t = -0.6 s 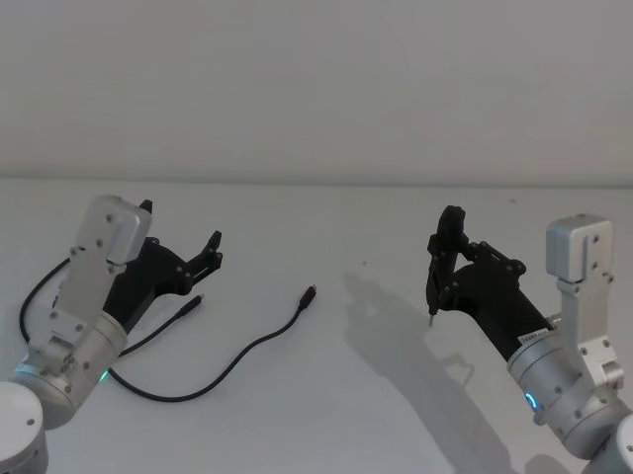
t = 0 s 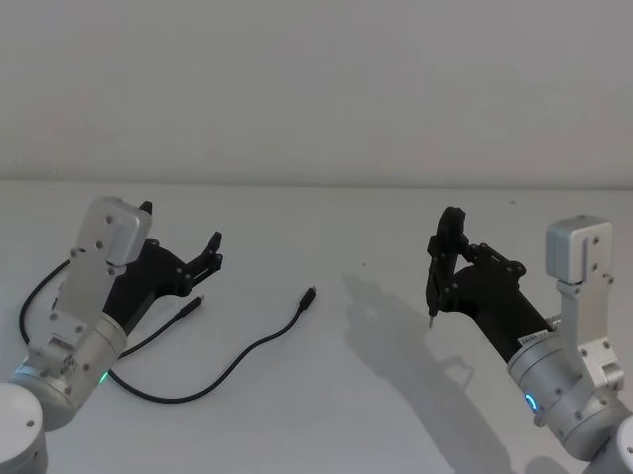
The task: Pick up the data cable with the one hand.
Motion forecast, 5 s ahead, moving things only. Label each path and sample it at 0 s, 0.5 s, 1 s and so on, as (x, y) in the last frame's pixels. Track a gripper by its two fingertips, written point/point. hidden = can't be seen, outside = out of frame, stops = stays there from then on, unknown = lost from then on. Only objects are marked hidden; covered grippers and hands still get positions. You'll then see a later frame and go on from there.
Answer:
black screwdriver: (443, 261) (441, 261) (440, 262) (417, 239) (380, 202) (362, 184) (352, 166) (348, 162) (348, 163) (348, 176) (338, 180)
left gripper: (147, 203)/(218, 234) (147, 205)/(218, 235) (147, 206)/(218, 237) (168, 213)/(235, 246) (204, 224)/(264, 261) (239, 266)/(293, 305) (243, 301)/(294, 344) (238, 323)/(285, 369) (232, 327)/(278, 373) (237, 334)/(269, 365) (245, 339)/(257, 352)
right gripper: (433, 241)/(453, 235) (432, 241)/(451, 235) (430, 242)/(450, 236) (407, 220)/(427, 213) (371, 182)/(390, 175) (352, 164)/(372, 158) (342, 147)/(363, 141) (337, 143)/(359, 137) (337, 144)/(359, 138) (338, 157)/(360, 151) (329, 162)/(349, 156)

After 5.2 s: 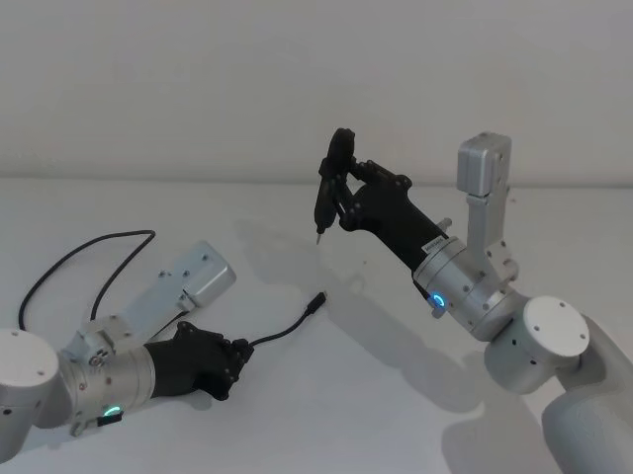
black screwdriver: (333, 182) (337, 199) (353, 219) (342, 228) (333, 235) (330, 233) (332, 233) (333, 234) stops
right gripper: (324, 164)/(344, 158) (329, 181)/(348, 175) (345, 201)/(363, 196) (334, 210)/(353, 204) (324, 217)/(344, 211) (321, 215)/(341, 209) (323, 215)/(342, 209) (324, 216)/(343, 210) (322, 221)/(342, 215) stops

